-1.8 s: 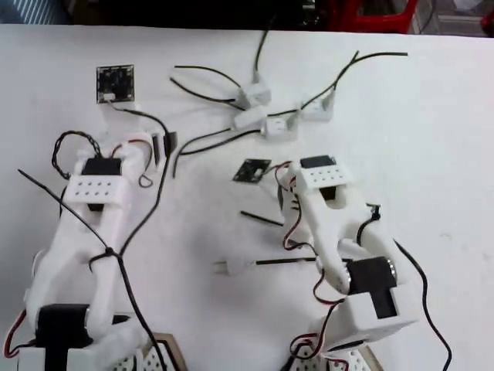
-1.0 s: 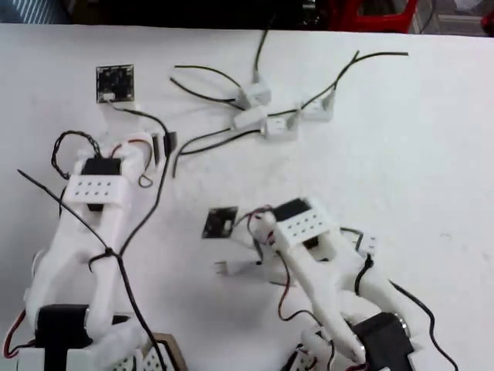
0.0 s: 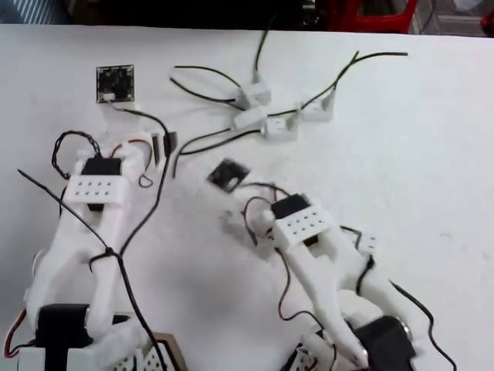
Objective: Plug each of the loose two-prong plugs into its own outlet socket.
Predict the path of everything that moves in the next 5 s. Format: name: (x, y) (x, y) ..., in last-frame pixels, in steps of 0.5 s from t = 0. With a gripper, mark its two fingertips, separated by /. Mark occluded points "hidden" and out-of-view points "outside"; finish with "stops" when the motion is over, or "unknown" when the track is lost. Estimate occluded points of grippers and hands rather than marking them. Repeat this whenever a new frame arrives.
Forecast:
white two-prong plug with black cord: (238, 226) (252, 204) (252, 204) (252, 204) (252, 204) (252, 204) (252, 204) (254, 202) (255, 200) (271, 197) (311, 193)
right gripper: (263, 247)/(260, 237) (310, 190)/(325, 191) (271, 196)/(288, 193) (257, 203)/(275, 197) (245, 209)/(266, 200) (281, 189)/(299, 195) (268, 199)/(286, 208) (276, 200)/(291, 209) (284, 201)/(296, 209) (303, 190)/(312, 198) (335, 163)/(344, 168)

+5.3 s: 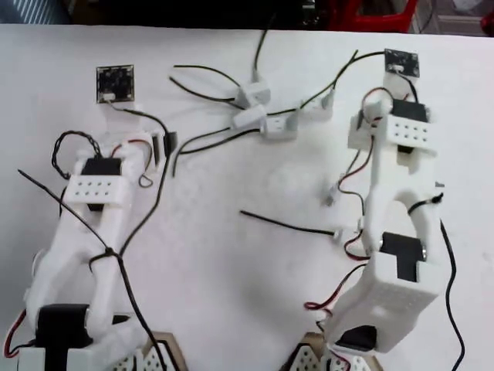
white two-prong plug with black cord: (335, 190) (350, 193) (351, 194) (349, 194) (347, 195) (347, 196) (348, 197) (350, 198) (355, 197) (370, 176) (385, 163)
white corded socket with inserted plug: (280, 128) (280, 128) (280, 128) (280, 128) (280, 128) (280, 128) (280, 128) (280, 128) (280, 128) (281, 128) (299, 123)
left gripper: (167, 141)/(174, 141) (167, 141)/(174, 141) (167, 140)/(174, 140) (167, 139)/(174, 139) (167, 138)/(174, 138) (167, 138)/(174, 138) (167, 138)/(174, 138) (167, 138)/(174, 138) (167, 138)/(174, 138) (199, 165)/(206, 167) (265, 213)/(270, 219)
right gripper: (355, 147)/(363, 150) (344, 153)/(351, 152) (338, 166)/(345, 163) (332, 182)/(340, 177) (330, 192)/(337, 186) (332, 193)/(339, 187) (334, 194)/(341, 188) (337, 197)/(344, 190) (343, 197)/(351, 191) (361, 180)/(369, 176) (378, 163)/(386, 164)

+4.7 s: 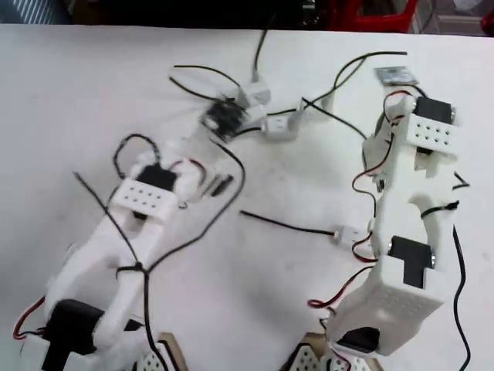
white two-prong plug with black cord: (379, 164) (389, 162) (389, 162) (389, 162) (389, 165) (389, 166) (381, 166) (370, 166) (359, 166) (357, 166) (343, 158)
white outlet socket with black cord: (357, 241) (357, 241) (356, 241) (353, 241) hidden hidden hidden hidden (245, 212) (242, 203) (241, 201)
white corded socket with inserted plug: (281, 128) (311, 121) stops
left gripper: (220, 182)/(228, 185) (296, 234)/(299, 242) (321, 238)/(323, 256) (330, 236)/(330, 251) (312, 234)/(315, 245) (249, 221)/(253, 229) (238, 214)/(243, 222) (243, 210)/(250, 218) (248, 206)/(256, 214) (249, 198)/(257, 205) (246, 185)/(255, 192)
right gripper: (371, 170)/(379, 167) (382, 158)/(391, 162) (382, 158)/(391, 162) (382, 158)/(391, 162) (383, 161)/(392, 165) (382, 162)/(392, 166) (373, 163)/(384, 166) (362, 164)/(374, 167) (351, 165)/(364, 167) (349, 165)/(362, 167) (335, 156)/(348, 157)

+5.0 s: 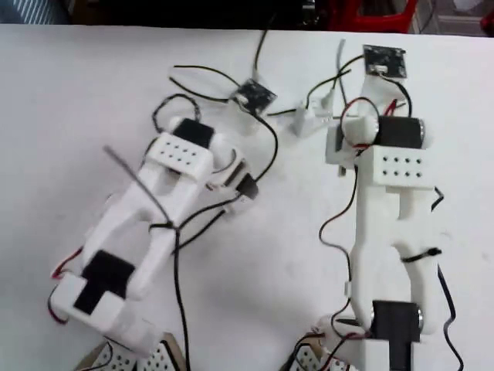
white two-prong plug with black cord: (343, 158) (270, 172) (258, 181) (245, 191) (233, 201) (242, 195) (247, 191) (248, 191) (251, 187) (262, 170) (273, 153)
white outlet socket with black cord: (241, 201) (242, 197) (241, 199) (239, 201) (237, 202) (239, 202) (241, 201) (241, 200) (244, 197) (254, 180) (264, 163)
left gripper: (246, 185)/(255, 192) (213, 178)/(218, 182) (218, 178)/(222, 183) (222, 178)/(226, 184) (227, 179)/(230, 185) (213, 172)/(216, 178) (205, 168)/(207, 174) stops
right gripper: (335, 156)/(348, 157) (262, 177)/(274, 172) (250, 187)/(262, 180) (239, 196)/(251, 189) (227, 206)/(239, 198) (237, 198)/(248, 191) (242, 194)/(254, 187) (242, 194)/(254, 187) (245, 190)/(258, 183) (253, 165)/(268, 163) (262, 140)/(278, 143)

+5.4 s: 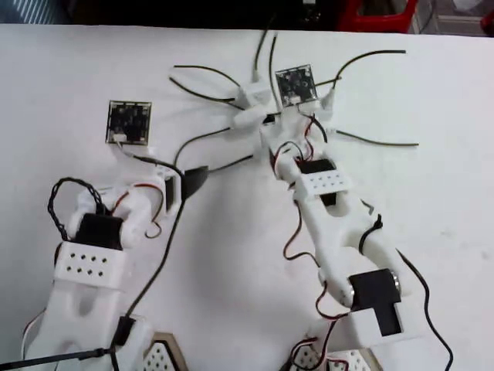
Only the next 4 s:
white two-prong plug with black cord: (281, 139) (293, 145) stops
white outlet socket with black cord: (272, 150) (282, 155) stops
left gripper: (206, 168)/(208, 174) (187, 164)/(190, 169) (153, 169)/(159, 171) (147, 192)/(154, 193) (151, 211)/(157, 213) (154, 230)/(160, 232) (155, 238)/(161, 240) stops
right gripper: (269, 120)/(286, 128) (274, 146)/(297, 146) (285, 179)/(301, 176) (293, 213)/(306, 211) (296, 232)/(308, 230) (299, 252)/(310, 250) (300, 260)/(311, 257) stops

